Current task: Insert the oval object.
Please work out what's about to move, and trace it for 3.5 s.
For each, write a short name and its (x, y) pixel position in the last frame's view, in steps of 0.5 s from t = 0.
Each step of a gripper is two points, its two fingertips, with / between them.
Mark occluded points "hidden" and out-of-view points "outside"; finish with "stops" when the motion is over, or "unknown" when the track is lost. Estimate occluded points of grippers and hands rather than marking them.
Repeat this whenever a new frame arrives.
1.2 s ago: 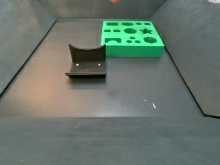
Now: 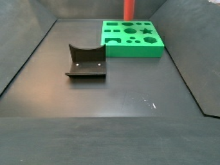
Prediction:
robot gripper: outside outside outside outside outside (130, 2)/(128, 1) (130, 9)/(129, 7) (131, 12)/(130, 9)

